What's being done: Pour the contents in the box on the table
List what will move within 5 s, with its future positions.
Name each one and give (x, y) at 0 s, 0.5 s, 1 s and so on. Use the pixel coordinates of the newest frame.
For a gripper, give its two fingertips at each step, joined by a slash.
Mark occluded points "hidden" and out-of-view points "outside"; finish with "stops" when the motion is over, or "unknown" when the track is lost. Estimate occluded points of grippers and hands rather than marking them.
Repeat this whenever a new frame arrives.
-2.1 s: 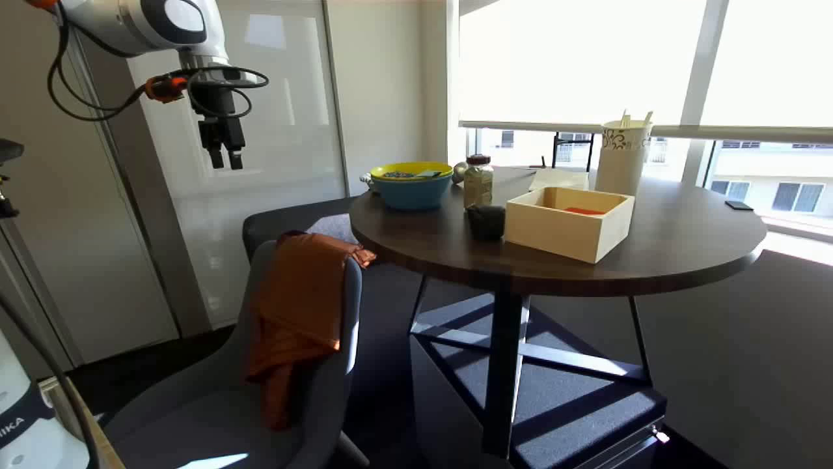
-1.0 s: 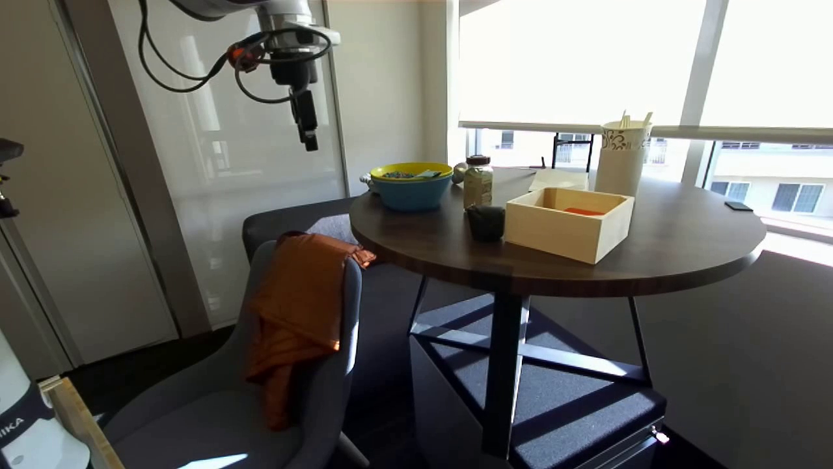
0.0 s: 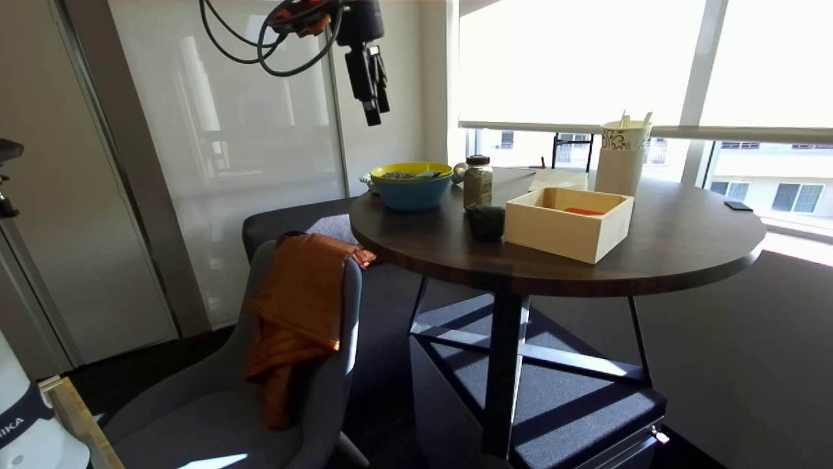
light wooden box: (570, 223) (570, 223) (570, 223) (570, 223) (570, 223) (570, 223) (569, 224) (570, 221) (581, 197) (607, 111) (612, 103)
gripper: (377, 124)/(386, 112) (445, 139)/(468, 122) (469, 156)/(503, 139) (486, 177)/(519, 160) (504, 199)/(537, 185) (528, 216)/(557, 203) (542, 227)/(555, 221) (550, 223)/(552, 222) (564, 201)/(566, 200) (599, 105)/(600, 104) (582, 93)/(582, 93)

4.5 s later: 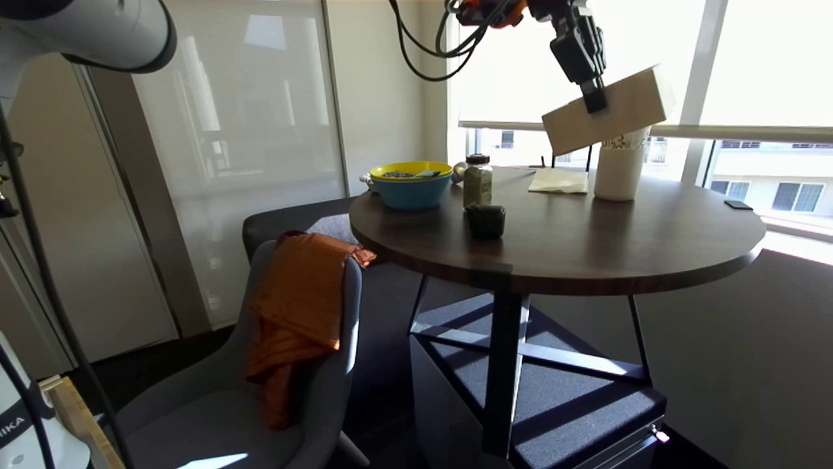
light wooden box: (607, 112) (611, 103) (616, 95) (626, 90) (632, 87) (622, 86) (612, 86) (599, 103) (590, 98) (581, 93) (573, 90)
gripper: (600, 109)/(601, 109) (582, 93)/(582, 92) (606, 83)/(606, 83) (621, 73)/(620, 74) (639, 49)/(638, 52) (613, 49)/(613, 53) (612, 43)/(612, 46) (597, 62)/(596, 66) (578, 28)/(578, 32) (558, 45)/(558, 49) (556, 45)/(557, 49)

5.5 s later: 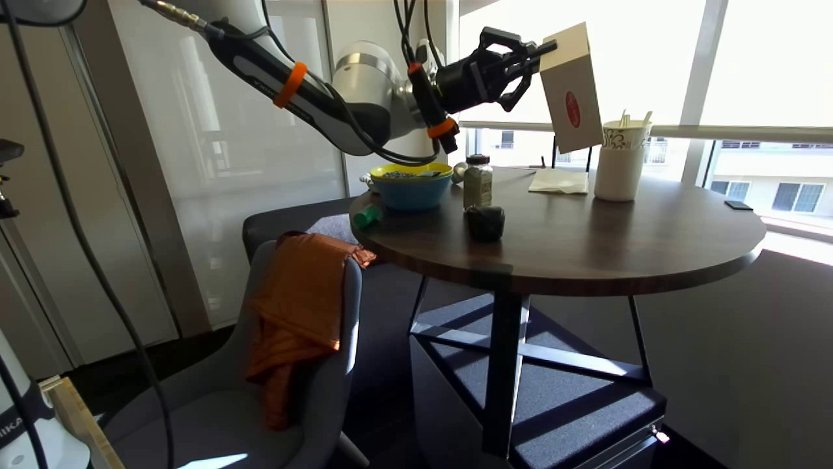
light wooden box: (571, 89) (571, 59) (568, 33) (570, 40) (591, 48) (613, 56) (619, 78) (589, 131) (582, 166) (590, 191) (593, 198)
green cylinder block: (367, 216) (345, 448) hidden hidden hidden hidden hidden hidden hidden hidden hidden
pale yellow cube: hidden hidden (454, 205) (380, 224) stops
gripper: (553, 44)/(554, 48) (544, 15)/(545, 19) outside outside outside outside (611, 52)/(611, 55) (582, 117)/(583, 118) (568, 164)/(569, 164) (574, 186)/(576, 186) (576, 195)/(578, 194)

